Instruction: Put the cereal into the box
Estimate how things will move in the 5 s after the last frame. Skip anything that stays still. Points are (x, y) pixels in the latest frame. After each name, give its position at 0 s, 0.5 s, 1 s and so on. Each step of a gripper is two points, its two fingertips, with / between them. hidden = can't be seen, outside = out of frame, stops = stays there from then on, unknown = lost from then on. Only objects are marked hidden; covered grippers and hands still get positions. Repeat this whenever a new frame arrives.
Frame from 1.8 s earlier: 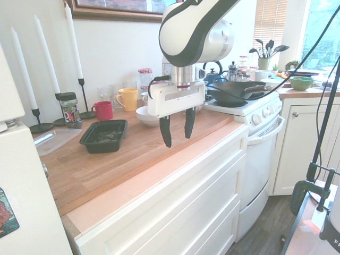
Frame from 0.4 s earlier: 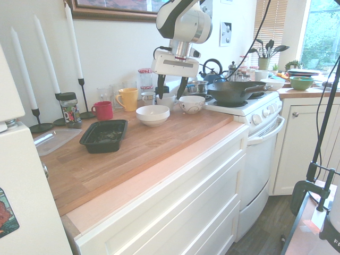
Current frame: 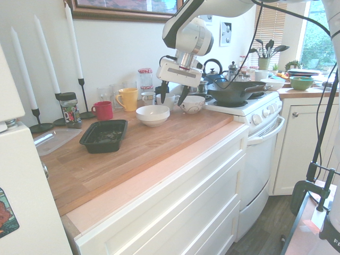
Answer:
white bowl: (153, 115) (153, 115) (153, 115) (152, 115) (150, 116) (148, 116) (147, 115) (148, 113) (150, 104) (136, 94) (120, 98)
cereal: hidden hidden hidden hidden hidden (147, 116) (147, 116) (148, 116) (149, 107) (137, 98) (121, 101)
gripper: (178, 105)/(163, 102) (174, 111)/(159, 108) (171, 117)/(156, 115) (169, 119)/(155, 116) (163, 120)/(156, 118) (160, 118)/(157, 118) (160, 117)/(157, 116) (161, 112)/(159, 111) (163, 102)/(160, 102) (152, 88)/(149, 88) (135, 91)/(132, 91)

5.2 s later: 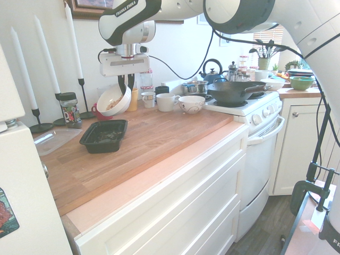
white bowl: (114, 100) (112, 101) (113, 104) (112, 103) (112, 101) (109, 101) (106, 100) (105, 101) (106, 103) (107, 103) (112, 96)
cereal: (115, 104) (112, 106) (112, 110) (111, 111) (110, 112) (109, 120) (107, 129) (106, 135) stops
gripper: (129, 92)/(126, 93) (126, 92)/(123, 93) (125, 92)/(122, 93) (126, 89)/(123, 91) (118, 82)/(116, 85) (114, 79)/(113, 82) (109, 78)/(107, 81) (107, 80)/(106, 83) (105, 82)/(105, 85) (105, 80)/(105, 83) (113, 76)/(112, 79)

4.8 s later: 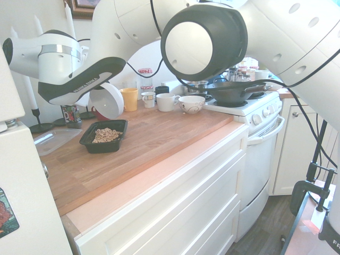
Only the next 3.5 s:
white bowl: (107, 101) (120, 90) (127, 95) (135, 100) (142, 105) (148, 114) (153, 117) (156, 117)
gripper: (106, 78)/(105, 82) (126, 72)/(124, 74) (134, 83)/(132, 84) (141, 93)/(138, 93) (154, 104)/(151, 103) (161, 115)/(159, 114) (164, 118)/(162, 117) (167, 120)/(164, 119)

